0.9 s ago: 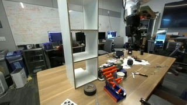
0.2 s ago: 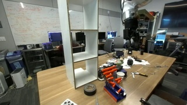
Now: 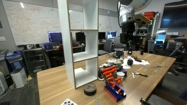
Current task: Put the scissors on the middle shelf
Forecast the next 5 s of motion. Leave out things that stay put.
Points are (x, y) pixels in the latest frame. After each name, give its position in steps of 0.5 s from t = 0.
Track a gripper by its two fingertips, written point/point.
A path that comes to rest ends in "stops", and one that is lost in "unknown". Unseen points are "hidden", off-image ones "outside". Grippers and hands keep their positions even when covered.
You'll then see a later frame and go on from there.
scissors with yellow and gray handles: (98, 104) (98, 104) (98, 104) (98, 104) (98, 104) (98, 104) (98, 104) (98, 104) (98, 104) (98, 104) (99, 99)
gripper: (134, 51)/(127, 51) (125, 58)/(115, 58) (116, 69)/(104, 68) (113, 79)/(102, 78) (113, 91)/(102, 91) (108, 93)/(98, 94) (108, 97)/(98, 98) (107, 100)/(97, 101) (105, 103)/(95, 104) outside (100, 104)/(98, 104)

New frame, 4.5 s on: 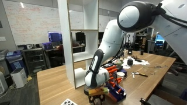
scissors with yellow and gray handles: (98, 104) (99, 98) (100, 92) (95, 73) (90, 60) (85, 54) (83, 56) stops
gripper: outside (100, 104)/(98, 104) (100, 91)/(99, 92) (98, 72)/(96, 72) (89, 51)/(87, 51) (86, 48)/(84, 48) (85, 51)/(83, 50) (85, 52)/(82, 52) (85, 52)/(82, 52) (89, 52)/(81, 51) (89, 52)/(82, 51)

